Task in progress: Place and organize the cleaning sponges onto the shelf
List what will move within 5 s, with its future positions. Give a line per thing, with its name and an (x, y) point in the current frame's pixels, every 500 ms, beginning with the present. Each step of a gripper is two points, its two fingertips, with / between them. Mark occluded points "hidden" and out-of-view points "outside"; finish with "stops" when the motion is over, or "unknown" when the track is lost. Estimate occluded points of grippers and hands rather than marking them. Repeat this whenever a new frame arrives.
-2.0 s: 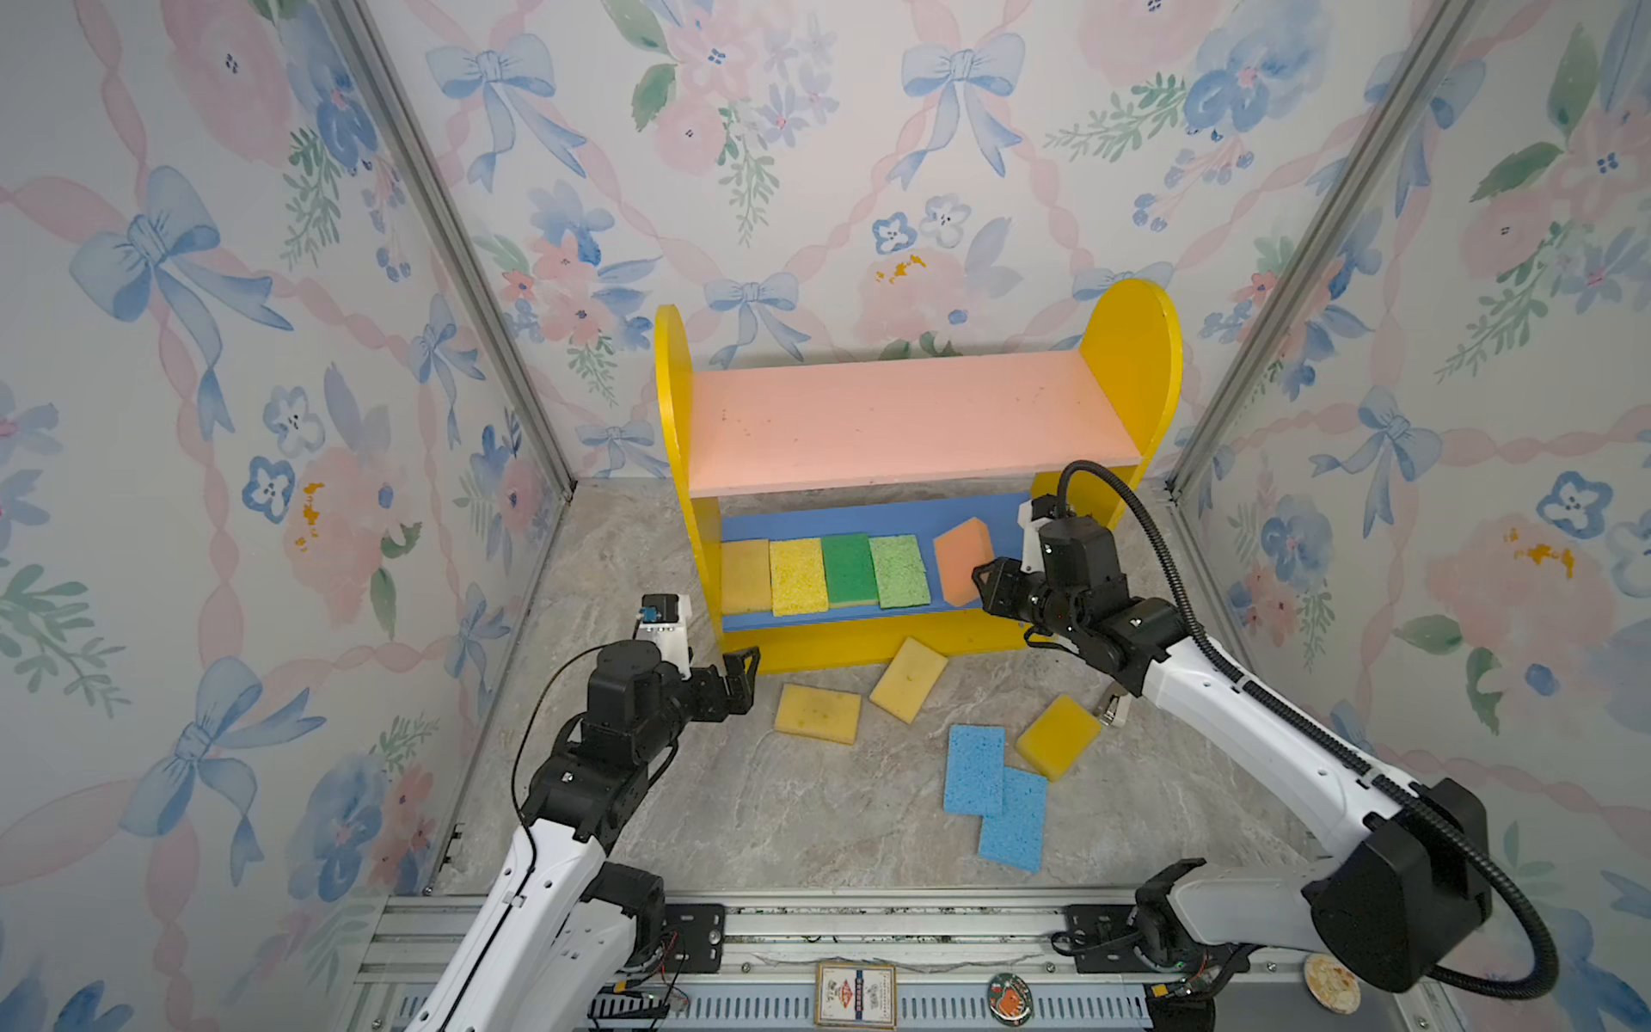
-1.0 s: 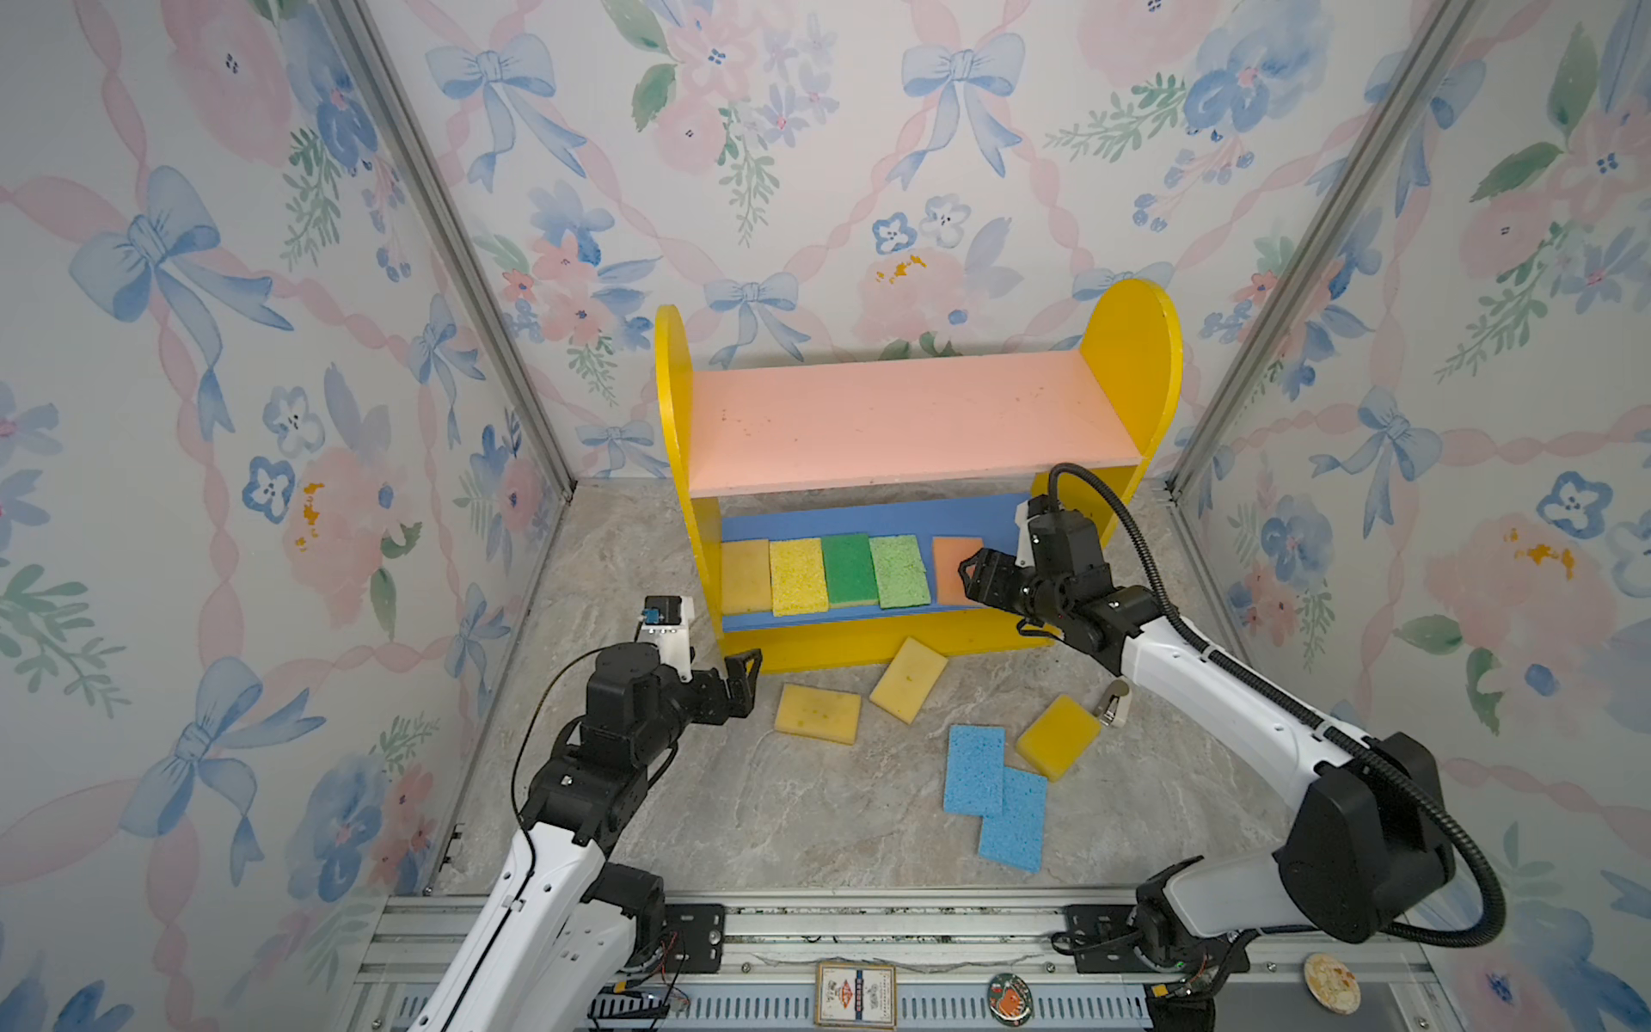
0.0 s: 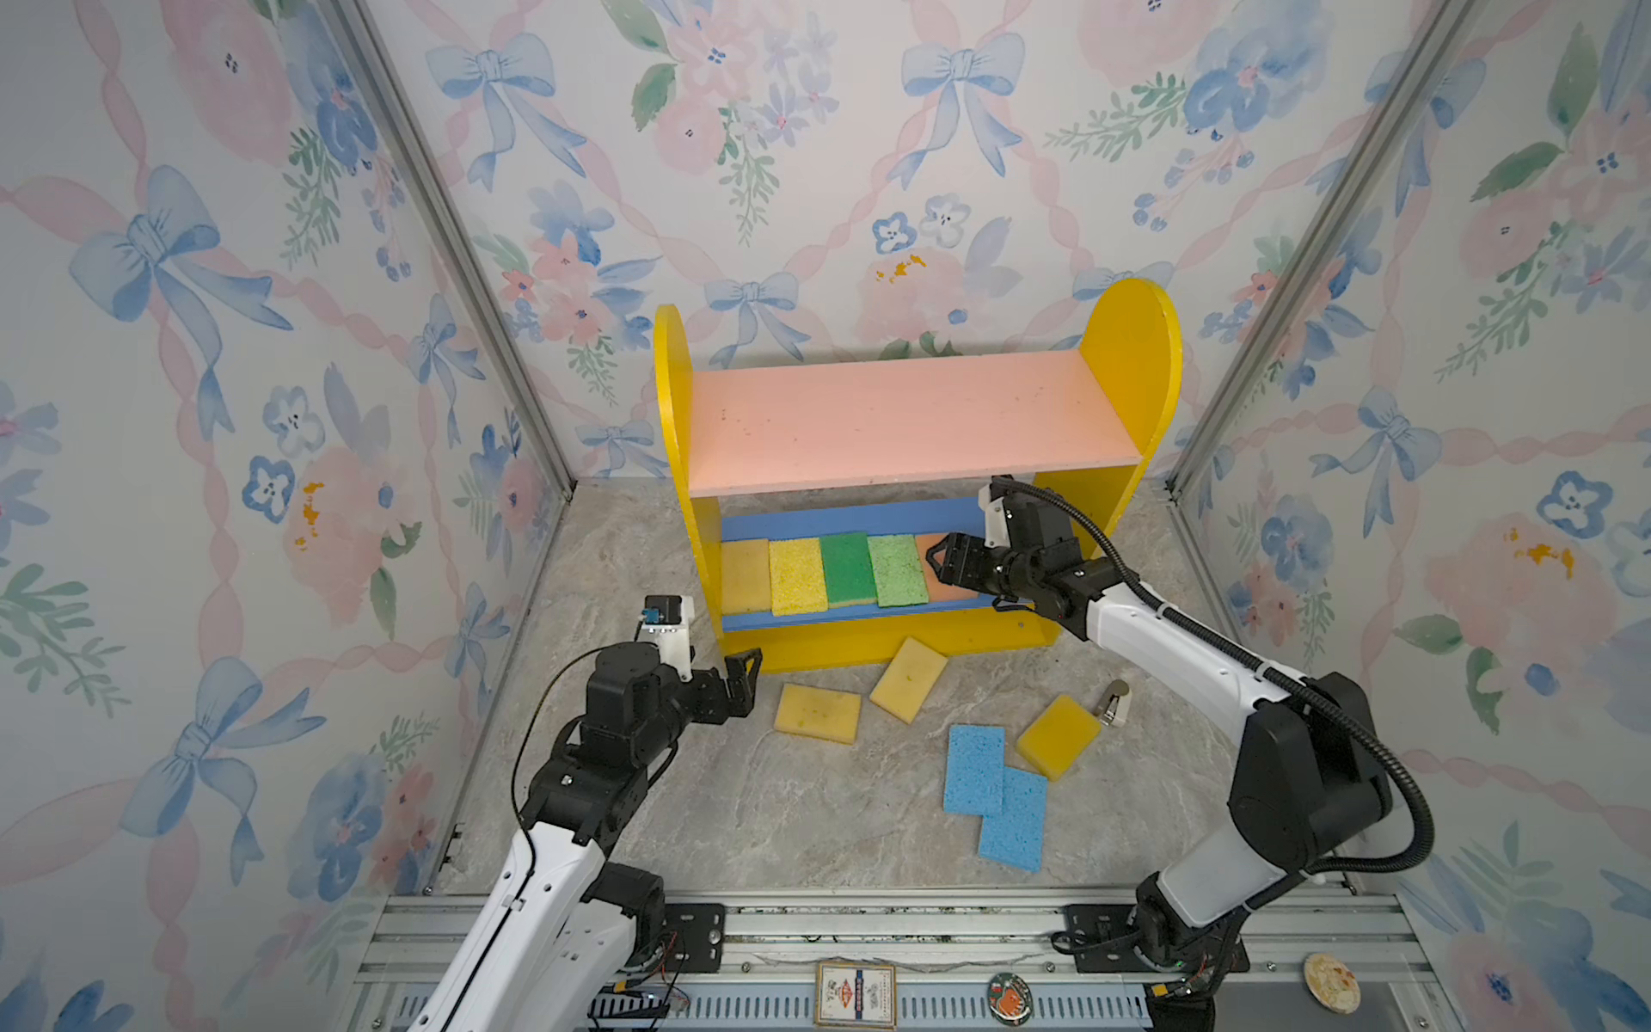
robot's right gripper: (928, 553)/(965, 562) (927, 553)/(965, 562) (942, 548)/(986, 555) (898, 541)/(932, 541) (845, 712)/(876, 695) (959, 767)/(1027, 758) (1035, 719)/(1102, 748) (1028, 707)/(1089, 740) (1024, 708)/(1083, 743) stops

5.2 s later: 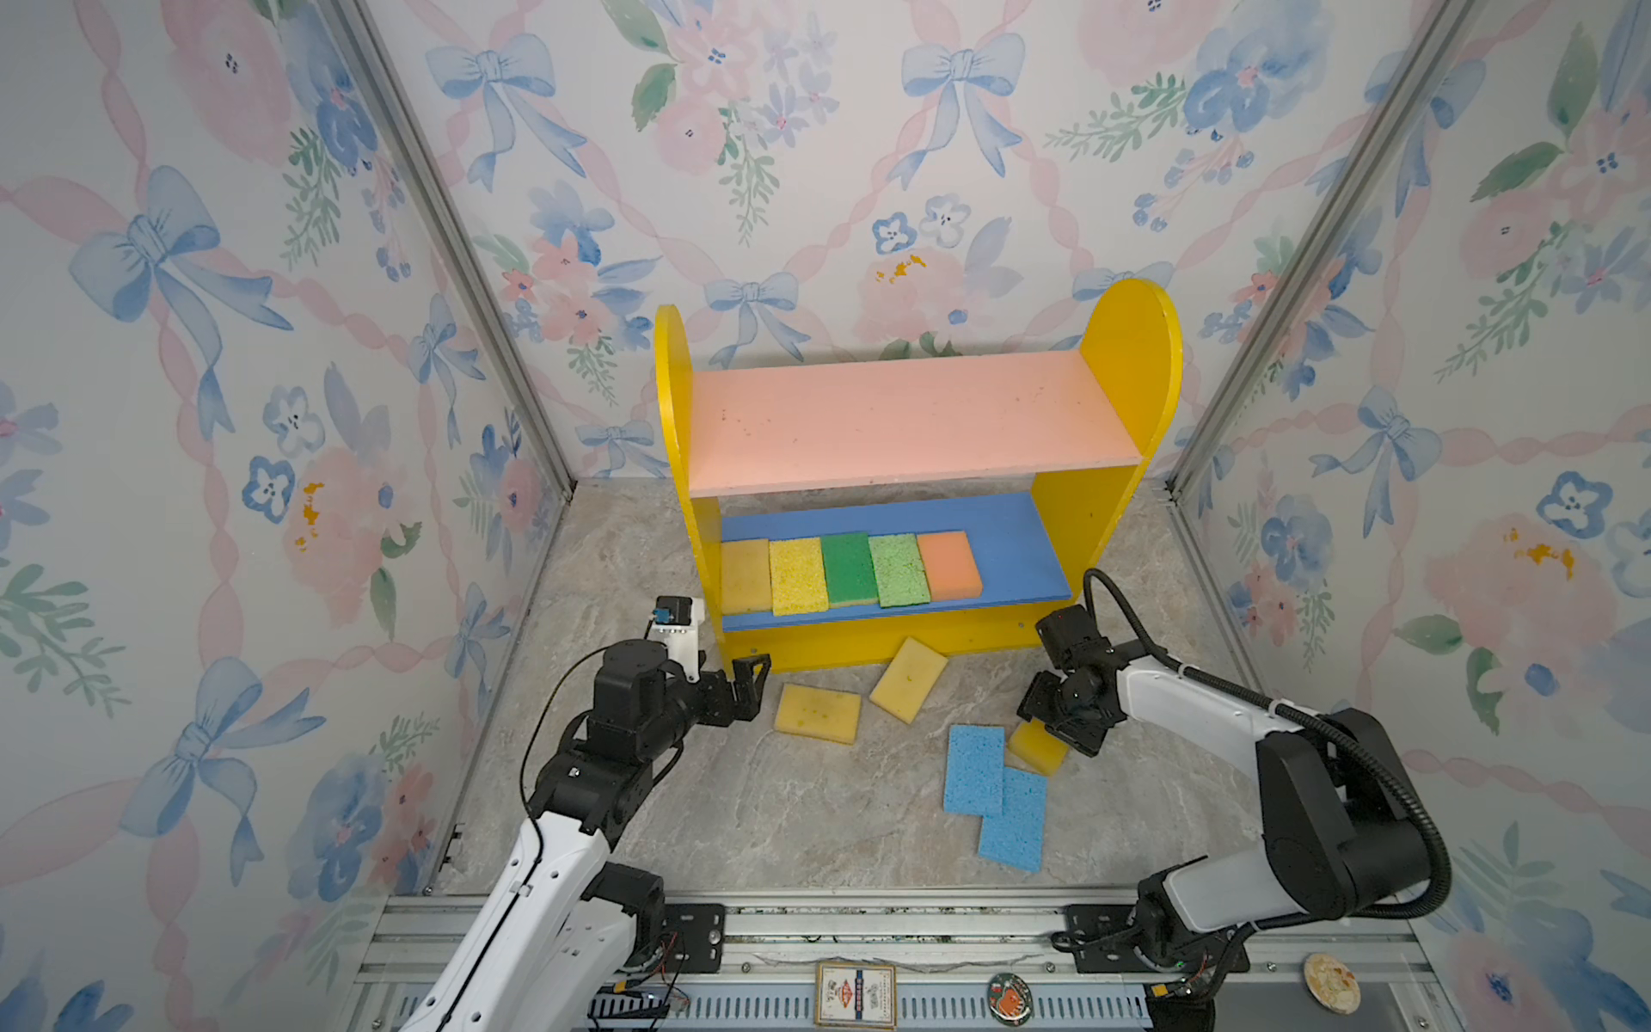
bright yellow sponge: (1050, 733) (1045, 733) (1027, 702) (974, 692) (935, 697) (900, 702) (898, 700) (887, 684) (866, 655) (849, 629) (848, 609)
robot's left gripper: (705, 655)/(767, 659) (705, 655)/(767, 659) (705, 655)/(767, 659) (740, 646)/(789, 644) (837, 660)/(876, 655) (868, 655)/(890, 650) (877, 652)/(883, 650) (849, 628)/(854, 627) (820, 587)/(821, 585) stops
robot's right gripper: (1028, 715)/(1069, 738) (1027, 715)/(1064, 737) (1009, 685)/(1042, 697) (908, 673)/(936, 665) (876, 687)/(899, 674) (871, 696)/(894, 681) (869, 698)/(896, 679) (897, 674)/(939, 647) (870, 675)/(891, 660) (867, 665)/(878, 657) (881, 656)/(884, 654)

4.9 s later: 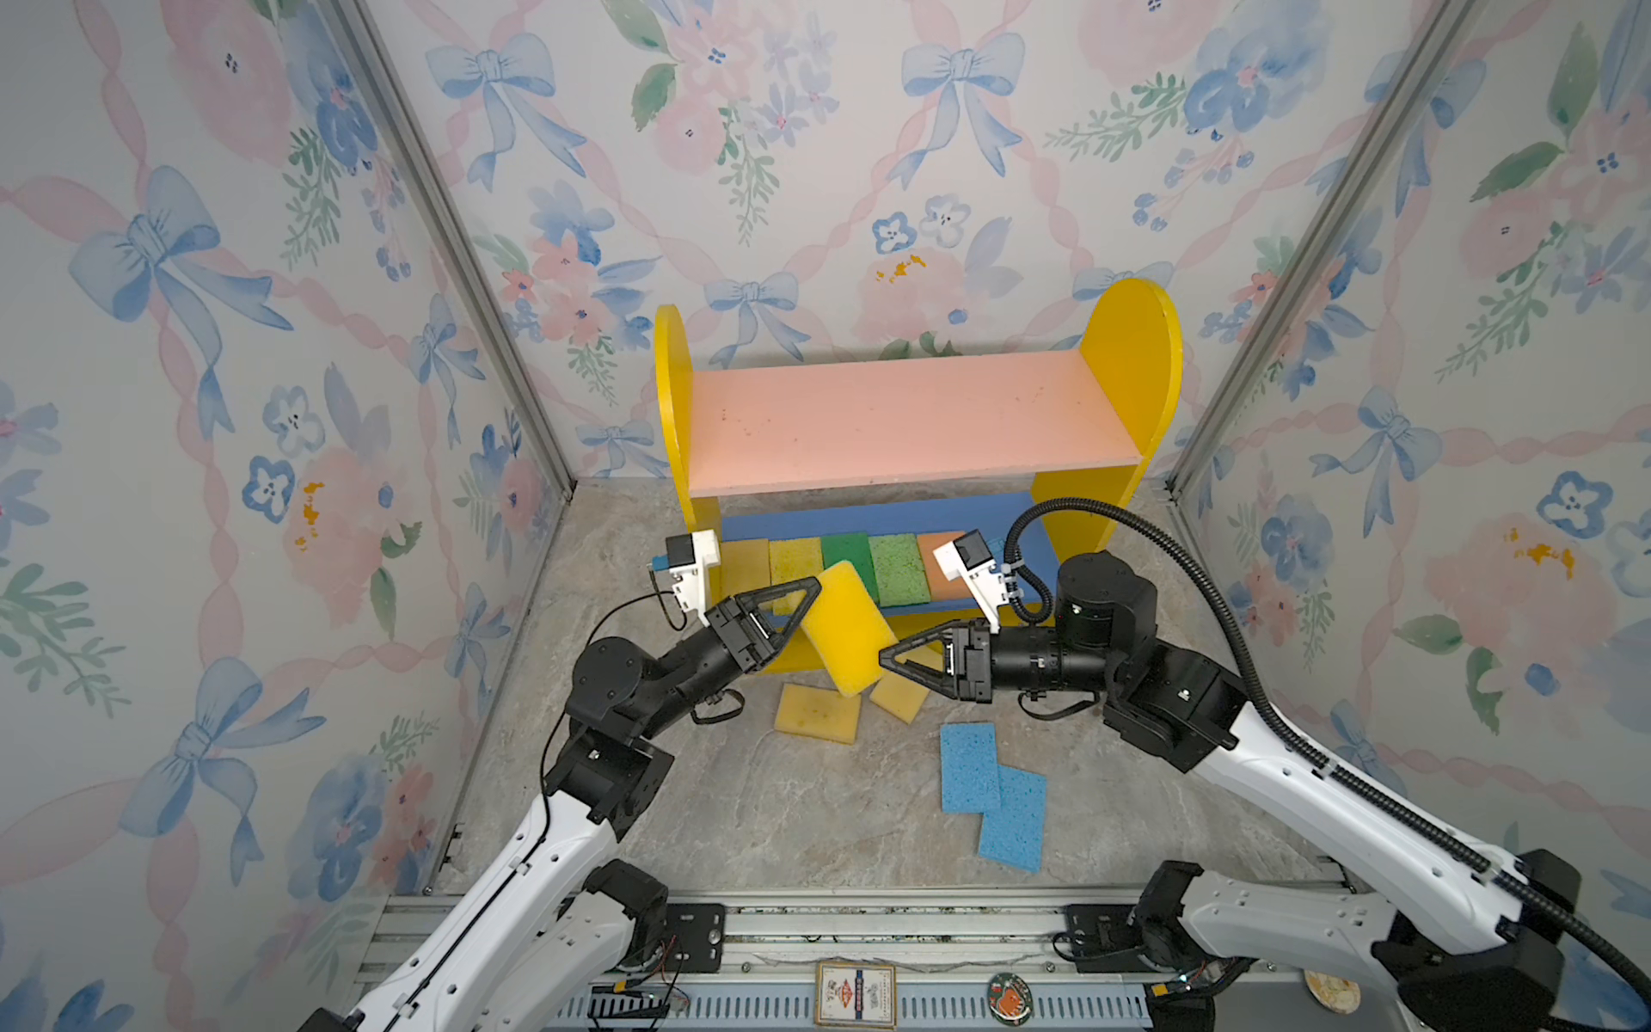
bright yellow sponge: (849, 627) (846, 539) (815, 461) (741, 420) (730, 433) stops
robot's left gripper: (817, 587)/(817, 585) (762, 577)/(778, 574) (669, 617)/(732, 615) (663, 638)/(732, 639) (663, 638)/(732, 639) (663, 638)/(733, 639) (662, 642)/(731, 643) (664, 644)/(733, 645) (700, 660)/(762, 660) (742, 698)/(798, 696) (744, 693)/(800, 692)
robot's right gripper: (880, 658)/(885, 655) (895, 606)/(900, 604) (841, 490)/(848, 494) (756, 442)/(766, 448) (734, 441)/(764, 455) (740, 451)/(777, 457) (715, 444)/(748, 451) (736, 447)/(781, 451) (872, 565)/(927, 557) (986, 759)/(1055, 760) (938, 756)/(1005, 749)

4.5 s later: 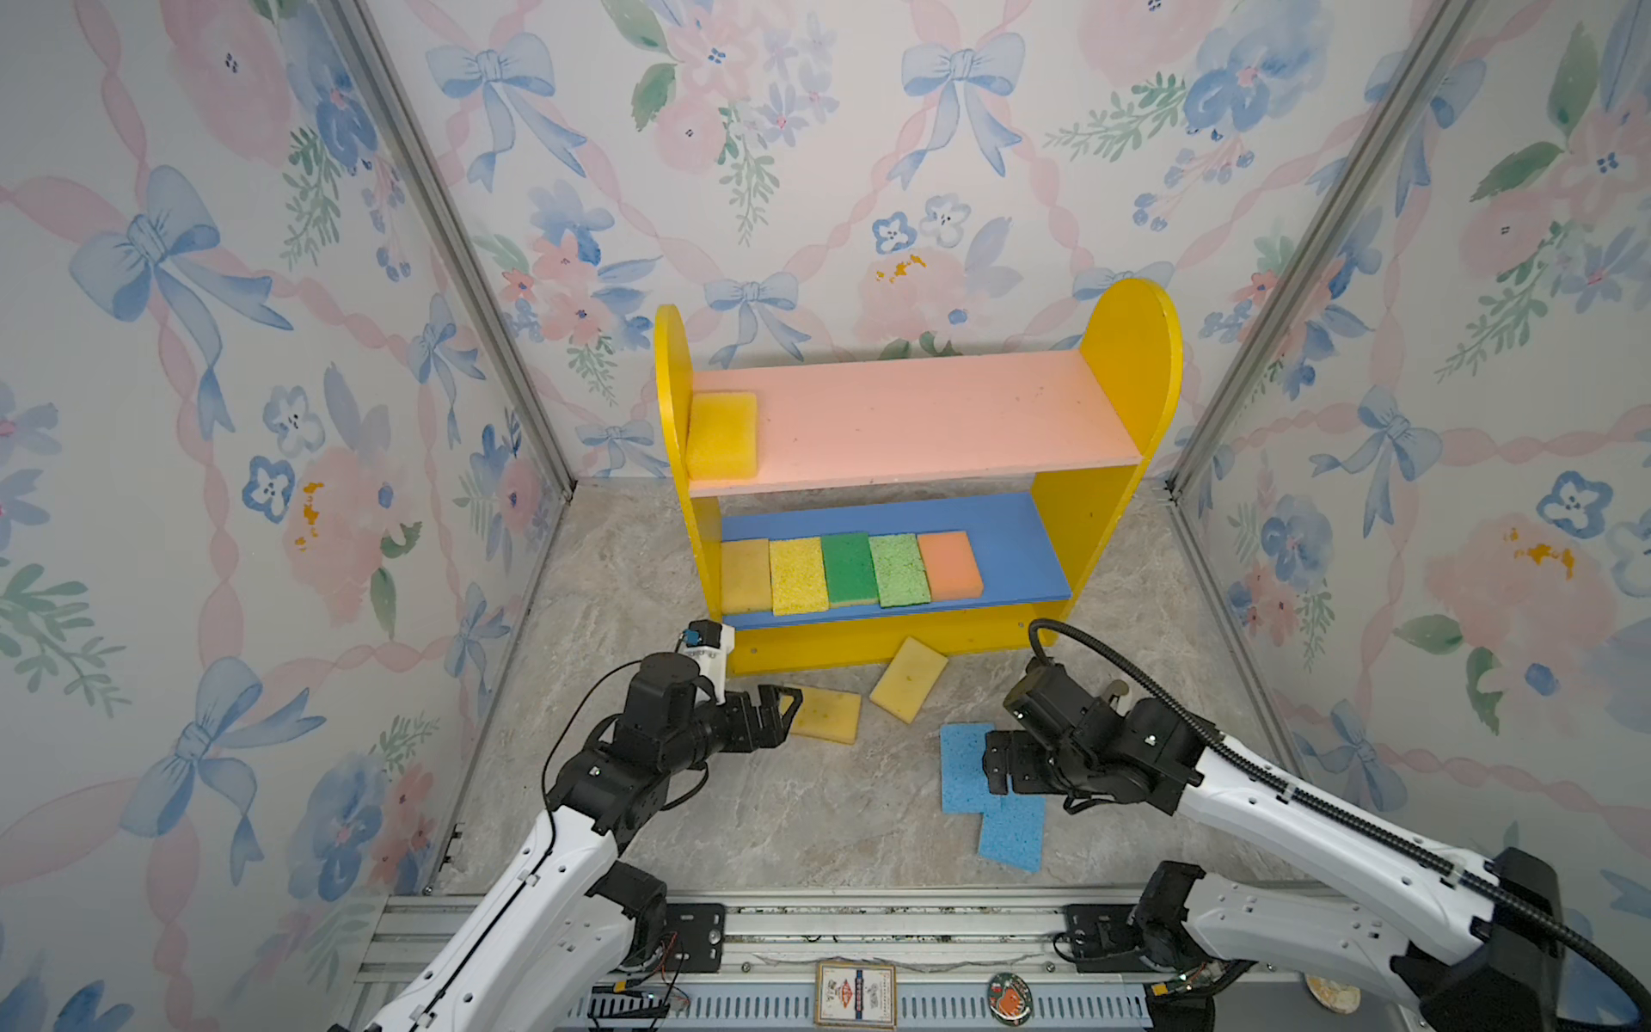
blue sponge: (970, 766) (970, 766) (970, 766) (969, 768) (964, 771) (946, 757) (929, 744) (903, 723) (864, 691) (848, 679) (847, 679)
robot's left gripper: (743, 698)/(799, 696) (743, 693)/(799, 692) (744, 691)/(801, 692) (745, 692)/(801, 693) (752, 696)/(807, 697) (823, 753)/(866, 751) (875, 750)/(906, 749) (899, 741)/(903, 741) (853, 710)/(856, 708) (833, 696)/(835, 694) (829, 698)/(831, 696)
robot's right gripper: (984, 764)/(1054, 763) (936, 756)/(1003, 748) (931, 754)/(996, 747) (930, 753)/(989, 748) (933, 748)/(982, 744) (895, 705)/(944, 704) (881, 705)/(928, 704) (877, 703)/(931, 702) (898, 684)/(950, 687) (859, 708)/(884, 707) (868, 701)/(872, 701)

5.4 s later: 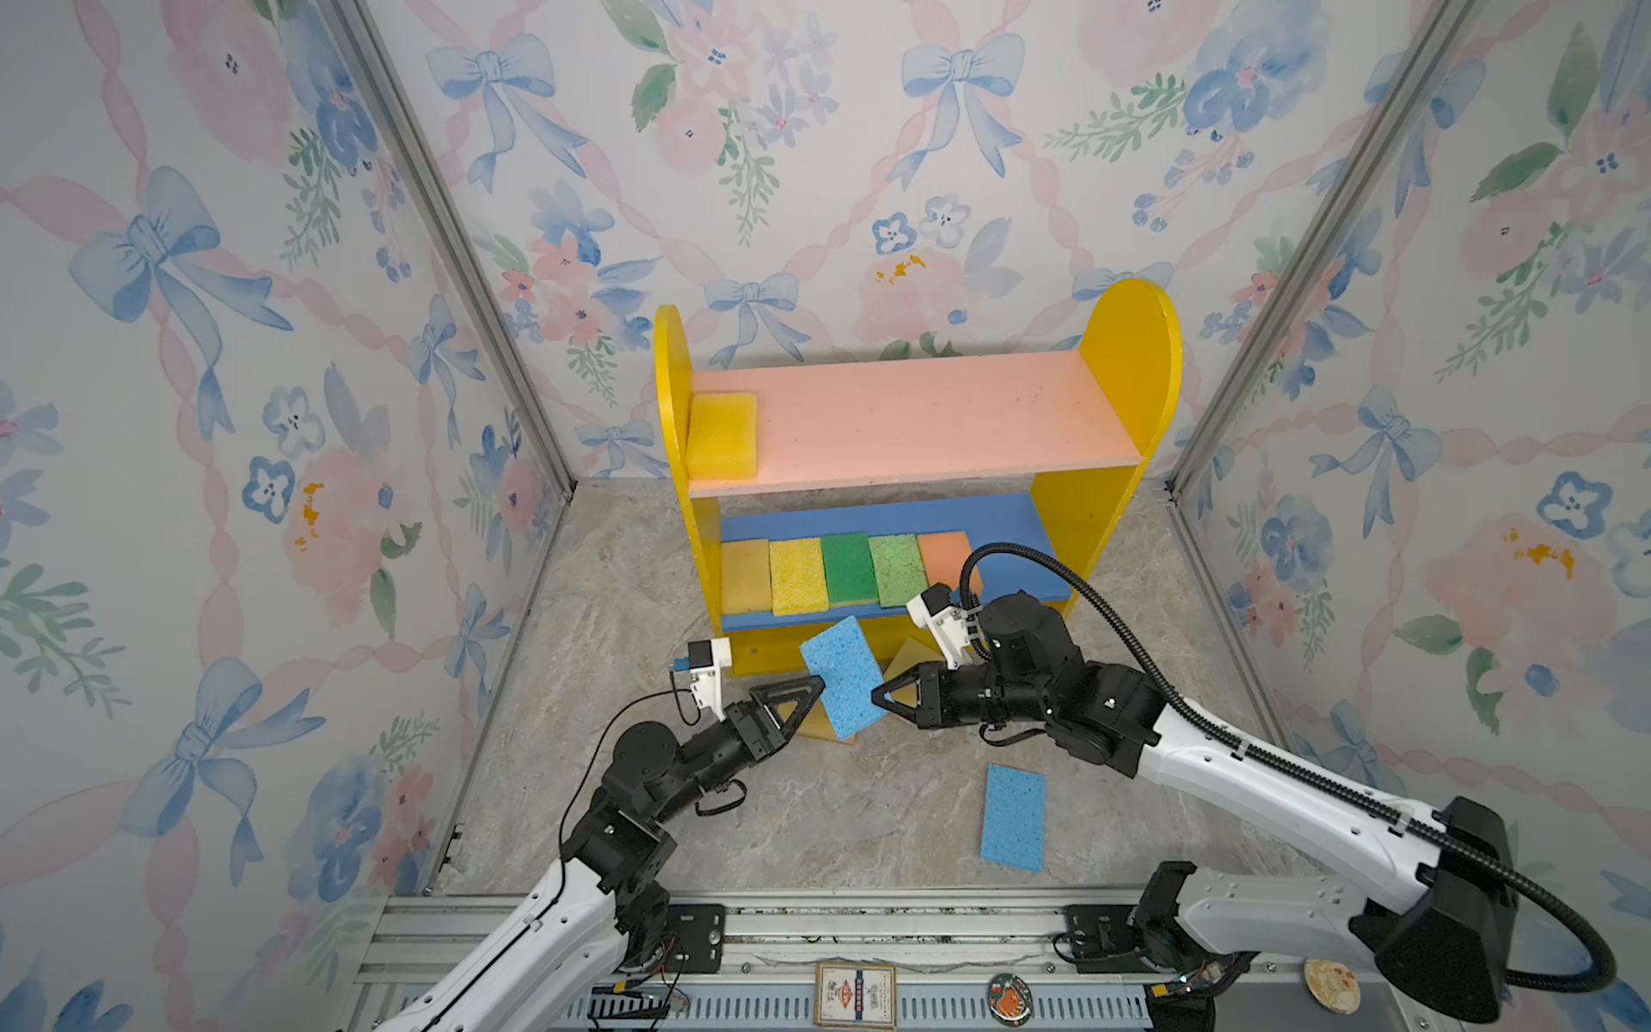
blue sponge: (846, 679) (867, 567) (824, 445) (798, 431) stops
robot's left gripper: (807, 695)/(821, 682) (700, 622)/(759, 619) (675, 651)/(747, 653) stops
robot's right gripper: (873, 697)/(875, 697) (905, 614)/(907, 612) (859, 454)/(861, 455) (807, 447)/(815, 450) (788, 433)/(832, 451) (777, 430)/(819, 443) (782, 457)/(827, 448) (792, 458)/(838, 444) (783, 459)/(826, 448) (785, 454)/(831, 446) (885, 511)/(942, 501)

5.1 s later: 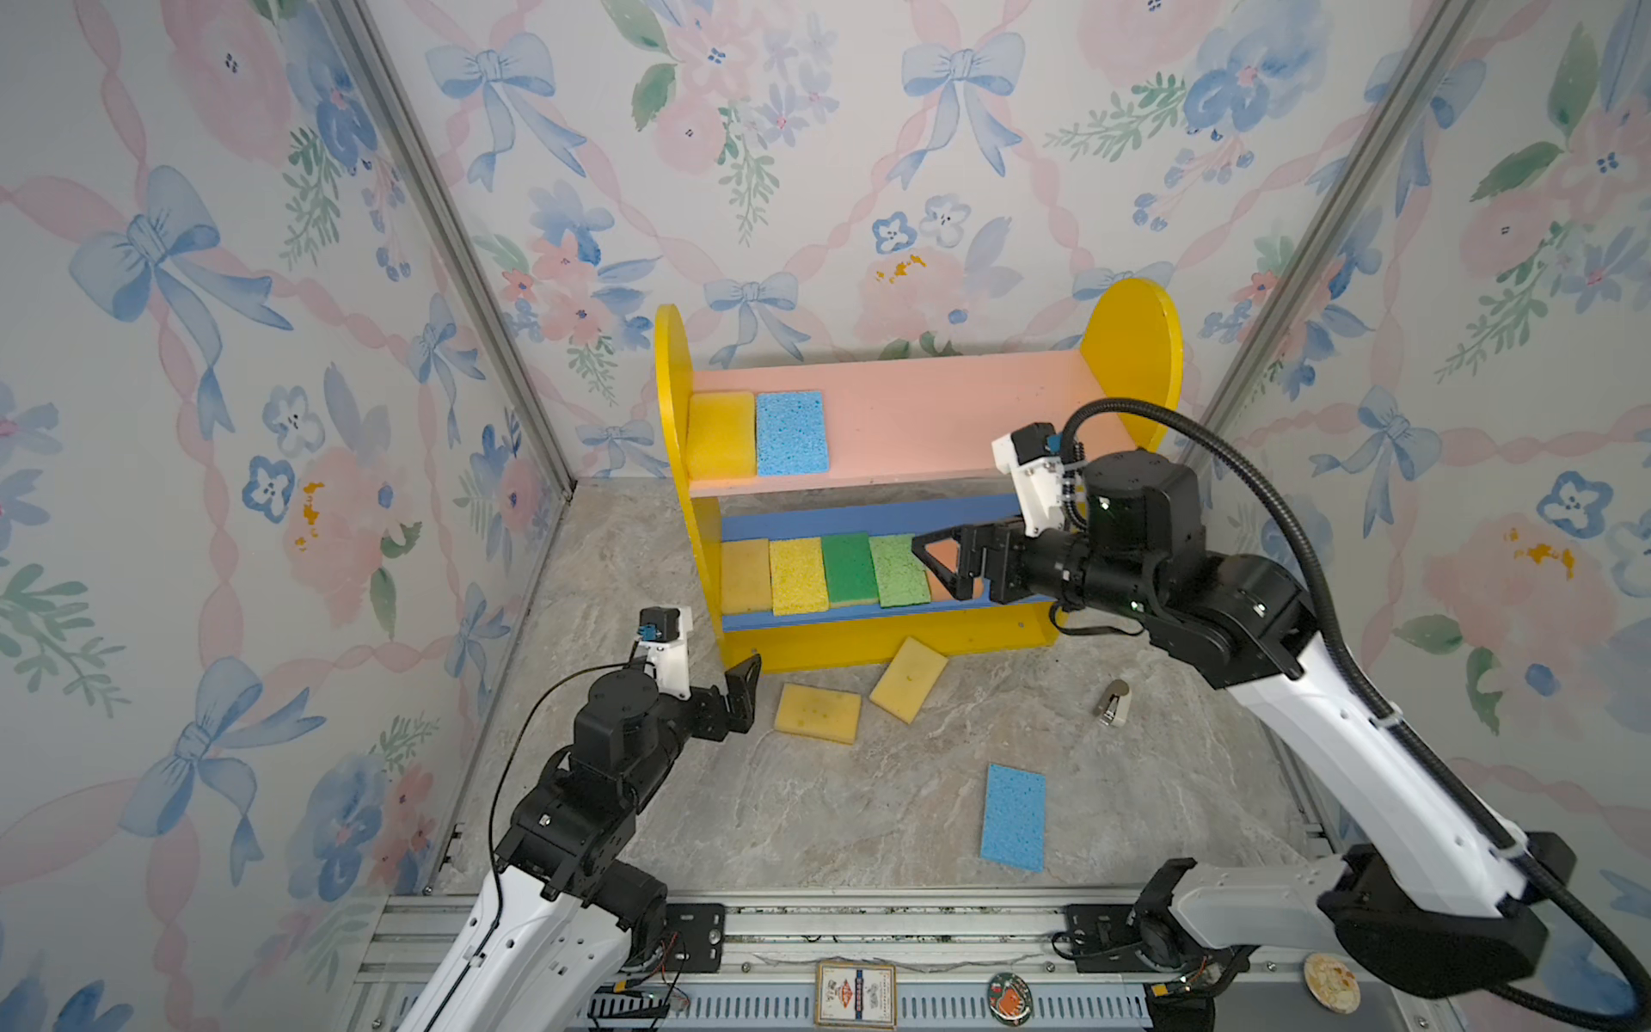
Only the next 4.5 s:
blue sponge: (1014, 818) (1014, 818) (1014, 818) (1014, 818) (1014, 818) (987, 767) (906, 725) (890, 718) (856, 684) (830, 670)
robot's left gripper: (688, 650)/(758, 659) (788, 688)/(841, 718) (795, 697)/(847, 728) (795, 695)/(847, 726) (795, 695)/(847, 726) (814, 699)/(865, 726) (866, 736)/(900, 745) (881, 731)/(885, 731) (840, 697)/(842, 696) (814, 681)/(815, 679)
robot's right gripper: (915, 541)/(973, 531) (1027, 767)/(1095, 781) (985, 786)/(1054, 800) (977, 788)/(1044, 802) (979, 791)/(1045, 805) (968, 745)/(1016, 753) (879, 698)/(924, 703) (862, 700)/(915, 703) (899, 657)/(951, 667) (850, 700)/(878, 703)

